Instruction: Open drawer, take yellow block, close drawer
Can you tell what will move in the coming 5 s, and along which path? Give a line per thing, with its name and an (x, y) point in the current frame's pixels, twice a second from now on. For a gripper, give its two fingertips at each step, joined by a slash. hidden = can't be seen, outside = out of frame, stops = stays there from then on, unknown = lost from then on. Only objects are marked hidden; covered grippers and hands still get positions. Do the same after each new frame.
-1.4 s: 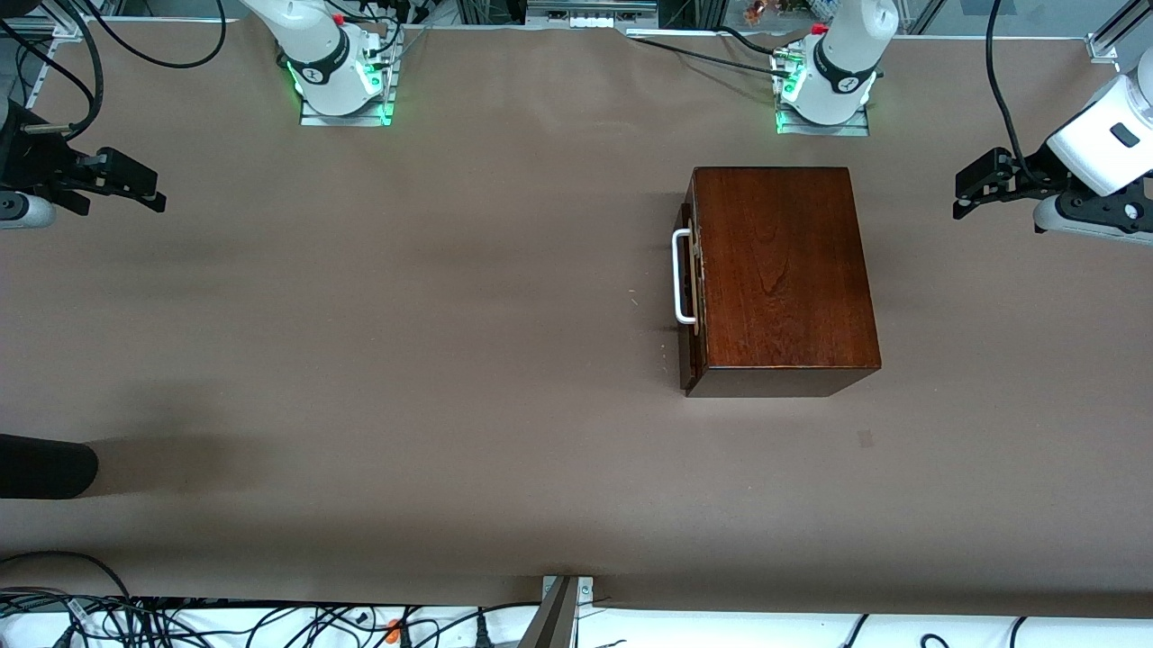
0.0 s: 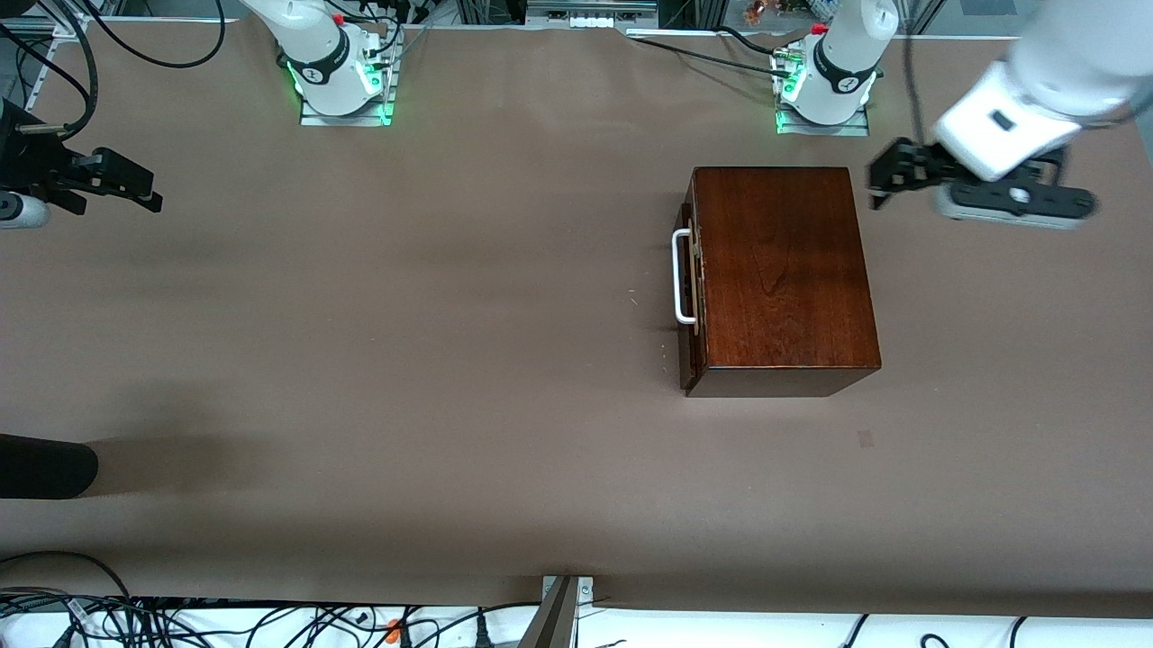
wooden drawer with white handle: (769, 279) (769, 279) (769, 279) (769, 279) (769, 279) (769, 279) (769, 279) (769, 279) (753, 279) (723, 279) (709, 280)
yellow block: hidden hidden hidden hidden hidden hidden hidden hidden (699, 243) (673, 243) (659, 244)
robot's left gripper: (880, 203)/(955, 212) (728, 181)/(800, 182) (612, 165)/(676, 161) (598, 200)/(657, 194) (604, 242)/(657, 237) (626, 263)/(676, 259) (630, 268)/(679, 265) (629, 271)/(677, 268) (613, 274)/(662, 270) (580, 274)/(628, 271) (578, 276)/(626, 272)

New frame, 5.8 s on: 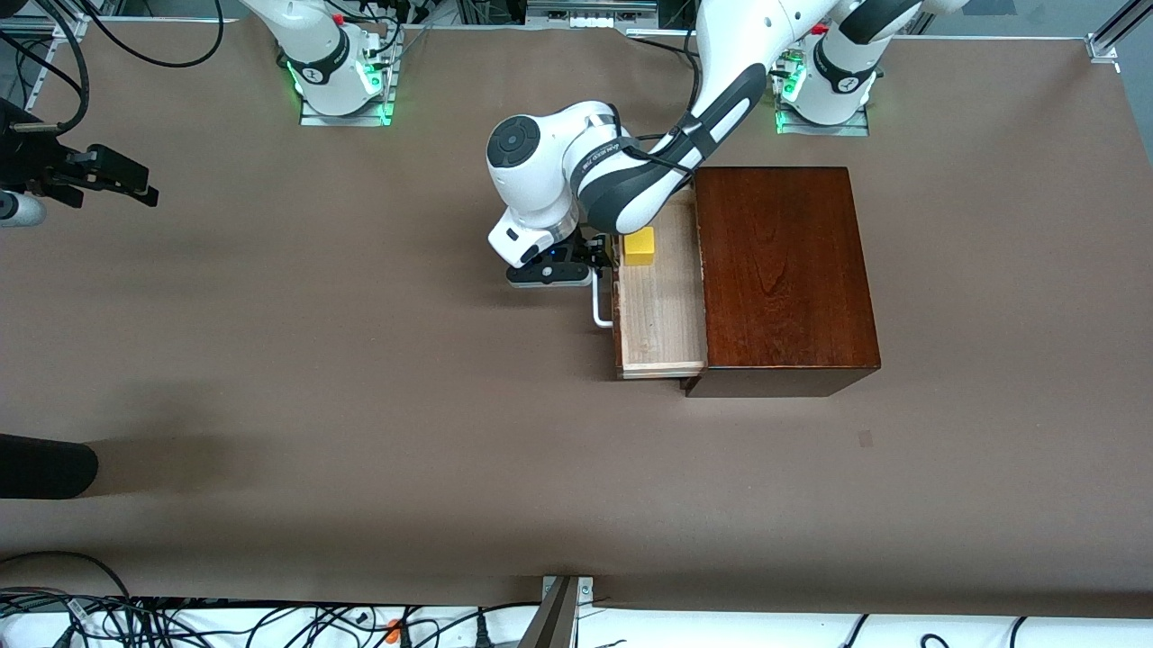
robot's left gripper: (548, 273)/(597, 272) (546, 273)/(595, 271) (527, 270)/(578, 270) (596, 250)/(659, 249) (768, 250)/(837, 251) (906, 246)/(977, 251) (959, 226)/(1032, 234) stops
robot's right gripper: (83, 201)/(152, 200) (93, 198)/(161, 197) (110, 211)/(175, 210) (110, 211)/(175, 211) (145, 206)/(207, 219) (293, 217)/(345, 248) (453, 241)/(481, 290) (577, 205)/(590, 256) (618, 209)/(628, 256) (630, 220)/(639, 265) (629, 225)/(637, 270)

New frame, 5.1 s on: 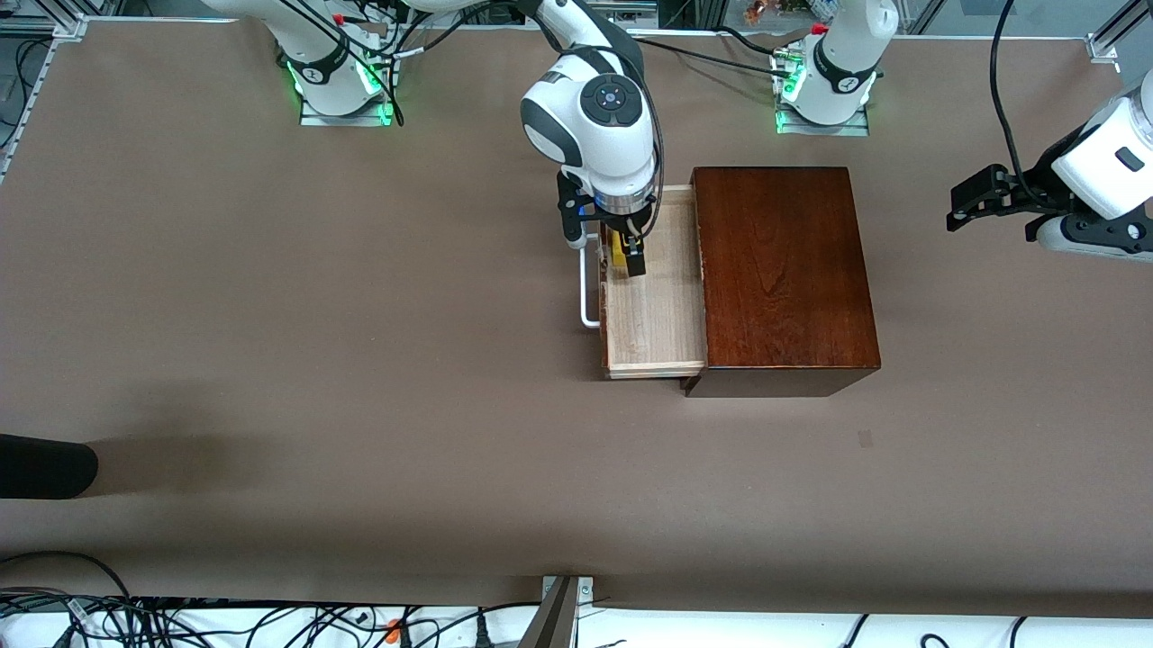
yellow block: (627, 245) (628, 248) (624, 245) (574, 254) (469, 304) (357, 340) (295, 337) (299, 321) (305, 317) stops
robot's left gripper: (951, 223)/(1025, 233) (950, 223)/(1024, 233) (946, 222)/(1020, 233) (945, 222)/(1018, 233) (943, 222)/(1016, 233) (927, 219)/(1000, 232) (833, 197)/(902, 222) (736, 155)/(799, 192) (625, 152)/(652, 209) (575, 181)/(565, 233) (568, 222)/(555, 267)
robot's right gripper: (627, 227)/(635, 272) (624, 237)/(631, 273) (633, 238)/(639, 264) (573, 242)/(586, 269) (459, 293)/(484, 316) (340, 331)/(373, 344) (278, 334)/(311, 336) (282, 322)/(311, 321) (291, 317)/(319, 316) (279, 323)/(328, 321) (253, 333)/(308, 329)

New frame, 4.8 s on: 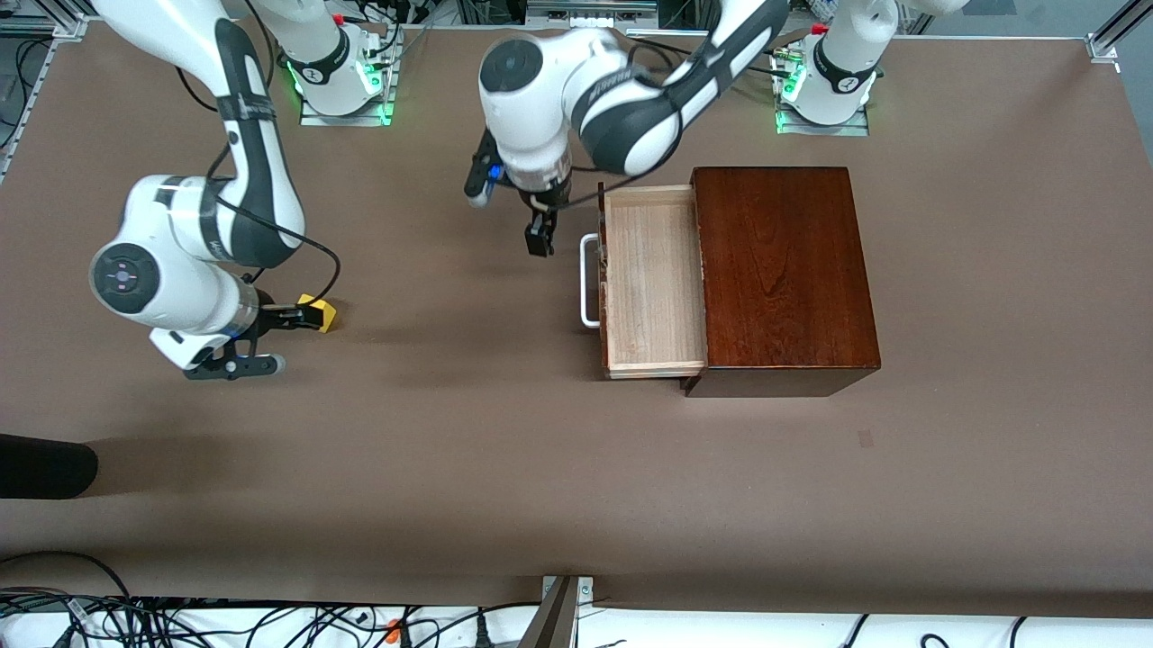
wooden drawer with white handle: (677, 281) (677, 281) (679, 281) (699, 280) (730, 279) (752, 279) (760, 279) (768, 279) stops
robot's left gripper: (562, 205)/(548, 252) (583, 239)/(571, 285) (596, 241)/(587, 287) (616, 240)/(611, 288) (646, 246)/(645, 295) (680, 258)/(684, 308) (687, 258)/(693, 309) (637, 238)/(662, 280) (664, 219)/(719, 251) (798, 215)/(876, 237) (932, 228)/(1010, 234)
robot's right gripper: (259, 328)/(312, 325) (247, 331)/(303, 327) (243, 332)/(299, 329) (211, 325)/(272, 321) (133, 287)/(204, 278) (123, 280)/(195, 274) (101, 268)/(170, 263) (70, 232)/(142, 229) stops

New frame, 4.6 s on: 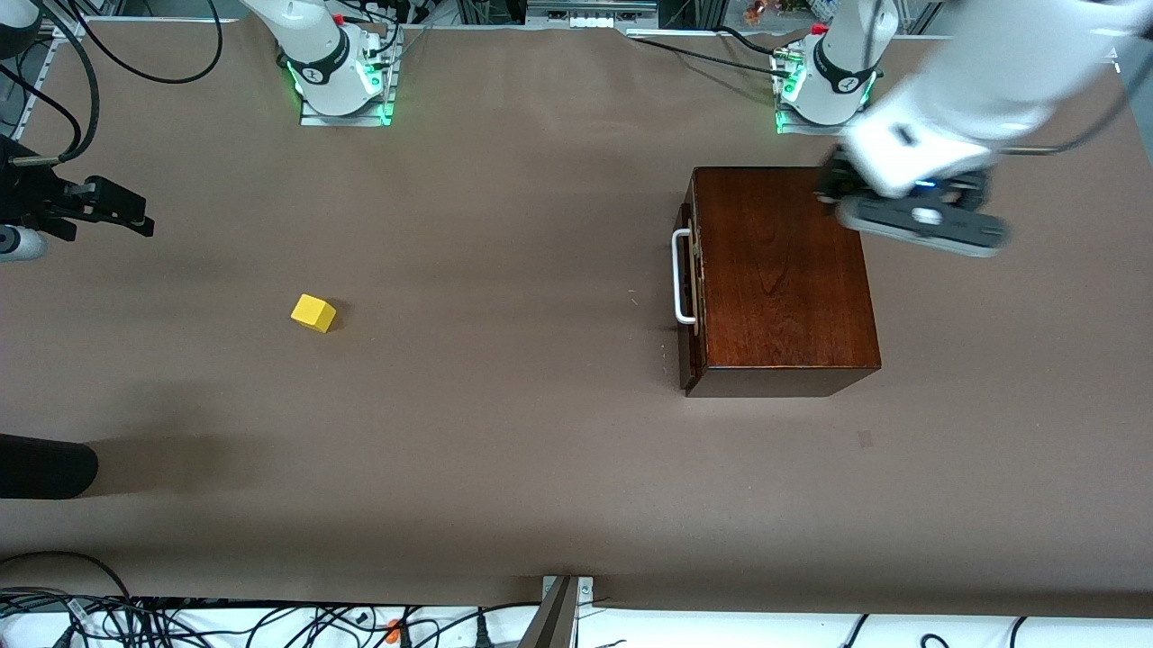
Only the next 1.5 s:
robot's left gripper: (827, 209)/(906, 228) (935, 228)/(1012, 232) (958, 205)/(1032, 208) (953, 198)/(1025, 201)

